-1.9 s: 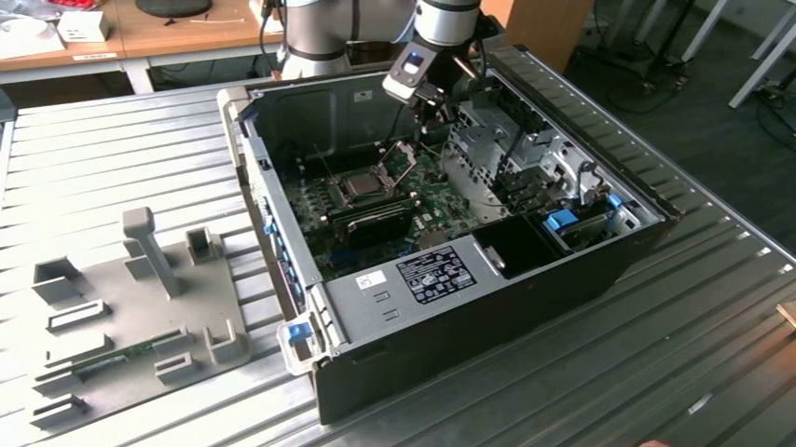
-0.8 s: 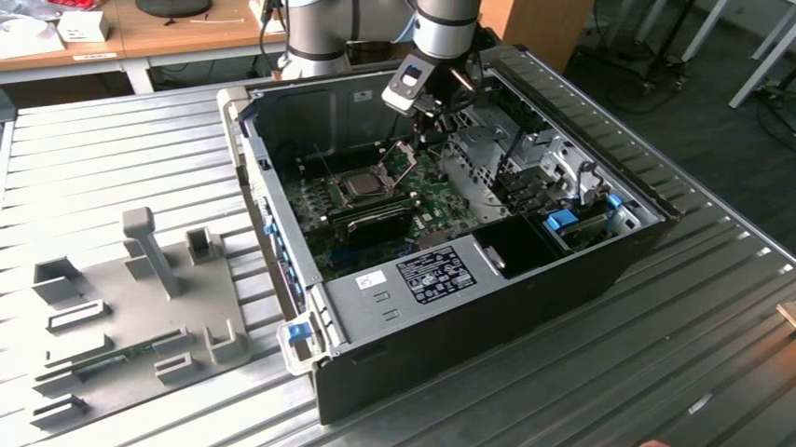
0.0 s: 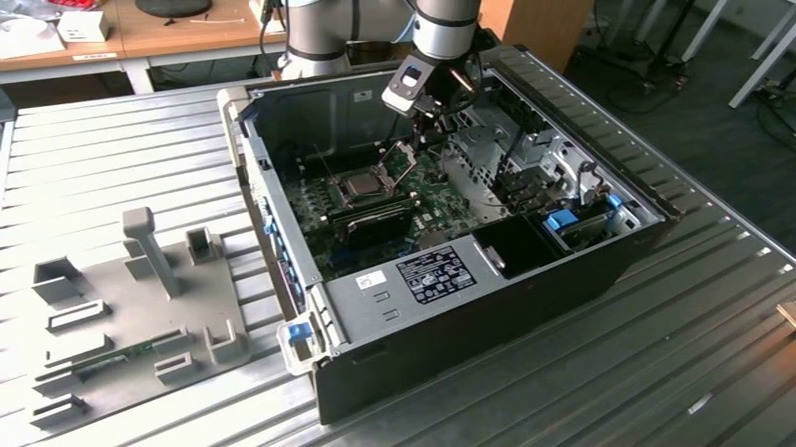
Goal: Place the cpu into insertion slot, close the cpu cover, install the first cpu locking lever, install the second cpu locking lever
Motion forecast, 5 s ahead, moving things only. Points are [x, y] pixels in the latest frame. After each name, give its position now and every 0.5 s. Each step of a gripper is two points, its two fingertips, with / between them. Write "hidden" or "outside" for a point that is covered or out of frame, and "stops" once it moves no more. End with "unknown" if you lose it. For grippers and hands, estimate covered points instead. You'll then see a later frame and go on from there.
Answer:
gripper: [421, 148]/[421, 148] [421, 148]/[420, 148] [419, 149]/[419, 148] [419, 149]/[419, 149] [418, 149]/[417, 149] [416, 150]/[416, 149] [413, 150]/[413, 150] [410, 151]/[410, 151] [406, 152]/[406, 152] [402, 153]/[402, 153] [398, 154]/[397, 154]

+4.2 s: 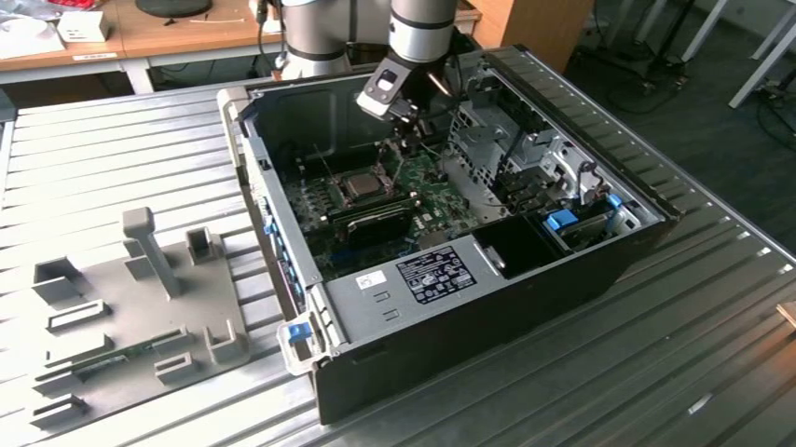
metal cpu socket cover: [388, 161] [386, 161] [384, 161] [370, 176] [361, 186] stops
gripper: [404, 153]/[404, 152] [400, 154]/[400, 153] [396, 155]/[396, 155] [393, 156]/[393, 155] [392, 156]/[392, 156] [392, 156]/[392, 156] [392, 156]/[392, 156] [390, 157]/[390, 157] [384, 159]/[384, 159] [379, 161]/[379, 161] [376, 163]/[376, 162]

